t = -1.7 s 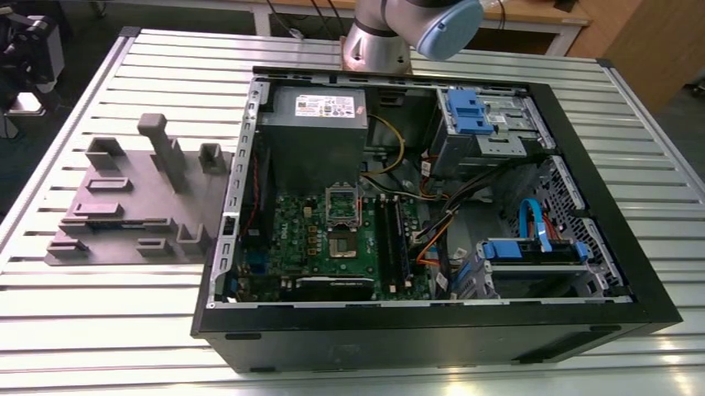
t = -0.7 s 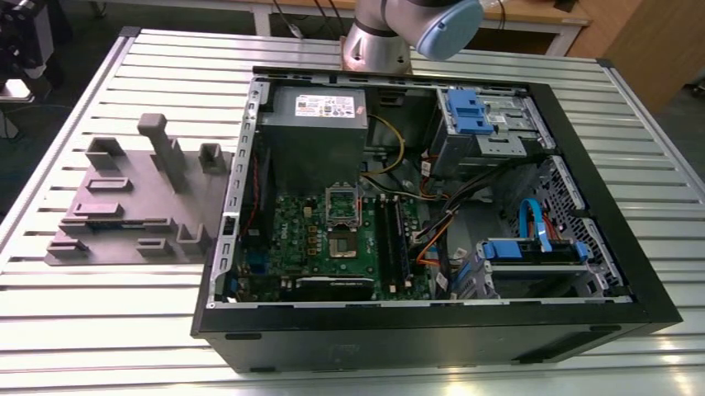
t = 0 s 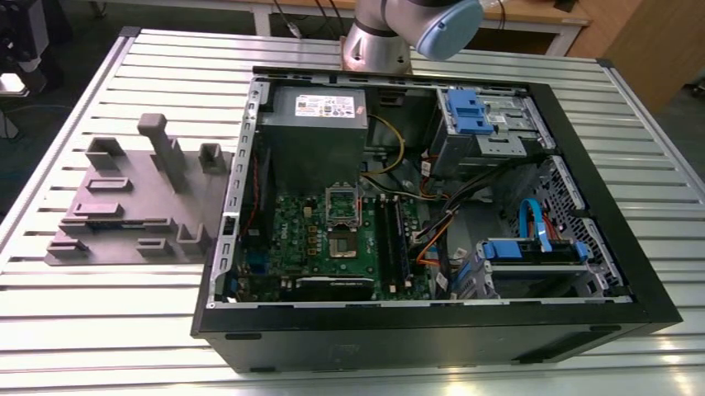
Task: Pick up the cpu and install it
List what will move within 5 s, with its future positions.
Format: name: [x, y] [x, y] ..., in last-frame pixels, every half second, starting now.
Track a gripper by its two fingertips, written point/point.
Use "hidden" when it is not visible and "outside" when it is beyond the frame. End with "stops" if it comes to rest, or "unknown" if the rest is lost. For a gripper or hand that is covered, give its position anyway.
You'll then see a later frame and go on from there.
silver CPU chip: [7, 85] [7, 85] [9, 85] [12, 85] [15, 85] [18, 85] [21, 85] [24, 85] [28, 85] [31, 86] [35, 86]
gripper: [40, 98]/[1, 97] [40, 97]/[1, 97] [41, 97]/[3, 97] [44, 98]/[5, 97] [46, 98]/[7, 97] [49, 98]/[11, 97] [52, 98]/[13, 97] [55, 98]/[16, 97] [57, 98]/[19, 97] [60, 98]/[22, 97] [65, 98]/[26, 97]

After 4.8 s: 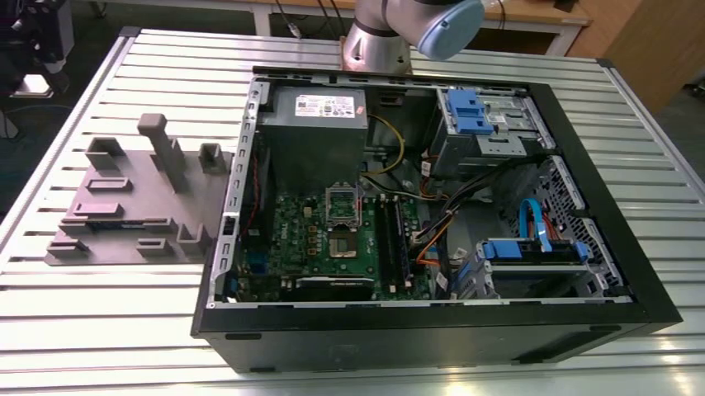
silver CPU chip: [33, 86] [38, 86] [43, 86] [48, 87] [53, 87] [54, 87] [55, 88] [56, 88] [57, 90] [62, 90] [66, 90]
gripper: [63, 98]/[24, 97] [67, 98]/[29, 97] [72, 98]/[34, 97] [76, 98]/[38, 98] [81, 98]/[43, 98] [86, 98]/[48, 98] [86, 98]/[48, 98] [84, 101]/[46, 100] [85, 102]/[47, 101] [90, 102]/[52, 101] [95, 102]/[57, 101]

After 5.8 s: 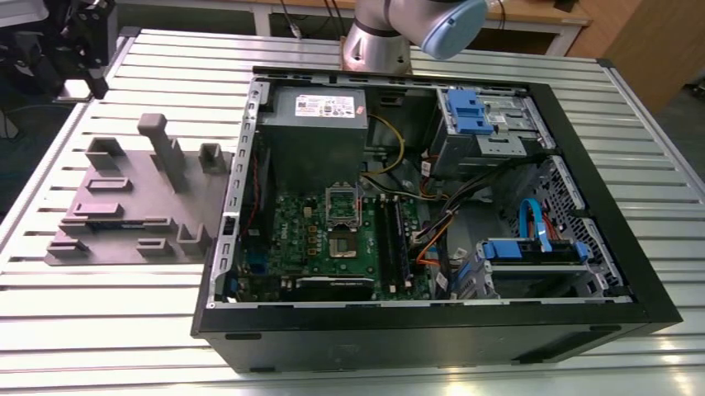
silver CPU chip: [74, 90] [79, 90] [85, 91] [92, 91] [98, 91] [102, 91] [102, 91] [106, 91] [109, 91] [115, 91] [120, 91]
gripper: [102, 102]/[64, 101] [107, 102]/[69, 101] [113, 102]/[75, 102] [119, 102]/[82, 102] [126, 102]/[89, 102] [130, 103]/[92, 102] [130, 103]/[92, 102] [131, 103]/[94, 102] [137, 103]/[99, 102] [142, 103]/[105, 102] [148, 103]/[111, 102]

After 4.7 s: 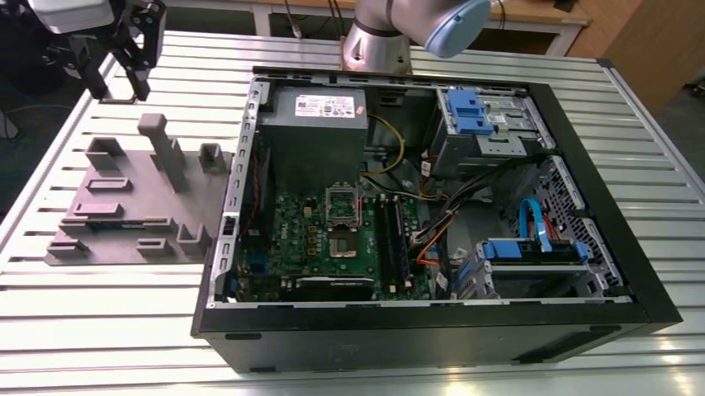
silver CPU chip: [117, 91] [122, 91] [128, 92] [133, 92] [138, 92] [143, 92] [147, 92] [152, 92] [157, 93] [161, 93] [167, 93]
gripper: [144, 103]/[107, 102] [150, 103]/[113, 102] [156, 103]/[119, 102] [161, 103]/[124, 103] [167, 103]/[130, 103] [172, 103]/[135, 103] [178, 104]/[142, 103] [179, 104]/[142, 103] [181, 104]/[144, 103] [186, 104]/[150, 103] [191, 104]/[155, 103]

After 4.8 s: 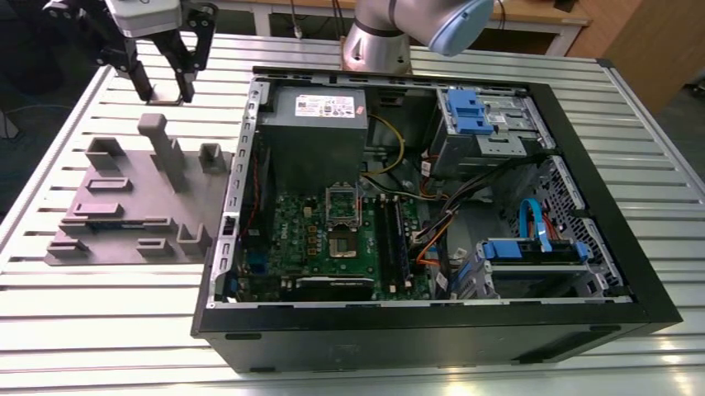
silver CPU chip: [164, 93] [170, 93] [178, 94] [186, 94] [193, 95] [200, 95] [206, 96] [211, 96] [217, 96] [222, 96] [229, 96]
gripper: [189, 104]/[153, 103] [195, 104]/[159, 103] [203, 104]/[167, 103] [210, 104]/[174, 104] [216, 104]/[181, 104] [223, 105]/[187, 104] [229, 105]/[193, 104] [234, 105]/[199, 104] [240, 105]/[205, 104] [246, 105]/[210, 104] [252, 105]/[217, 104]

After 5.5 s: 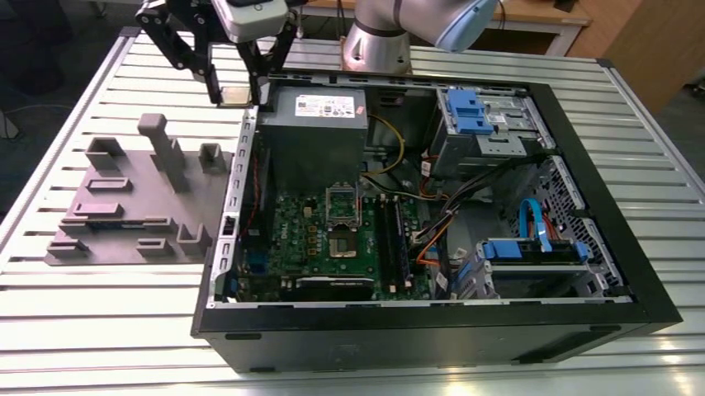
silver CPU chip: [235, 97] [235, 97] [237, 97] [243, 97] [251, 97] [260, 97] [269, 98] [278, 98] [287, 99] [294, 99] [301, 100]
gripper: [256, 105]/[222, 104] [257, 105]/[222, 104] [258, 105]/[223, 105] [263, 105]/[228, 105] [272, 106]/[238, 105] [282, 106]/[248, 105] [292, 106]/[258, 105] [302, 106]/[268, 105] [307, 106]/[273, 106] [315, 106]/[281, 106] [321, 106]/[288, 106]

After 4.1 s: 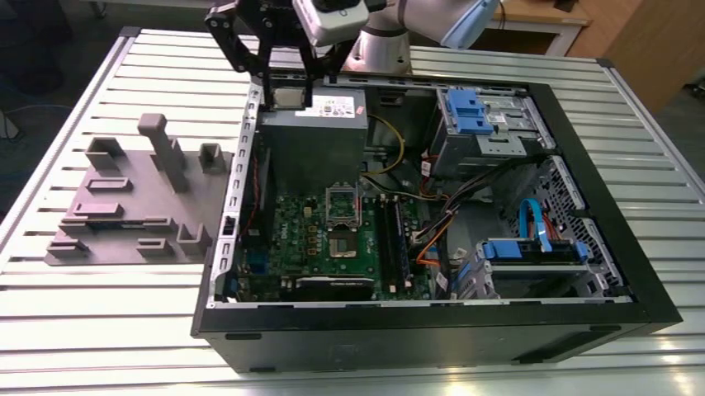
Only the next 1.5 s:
silver CPU chip: [289, 99] [295, 99] [302, 100] [309, 100]
gripper: [309, 106]/[275, 106] [316, 106]/[282, 106] [323, 107]/[289, 106] [329, 107]/[295, 106]

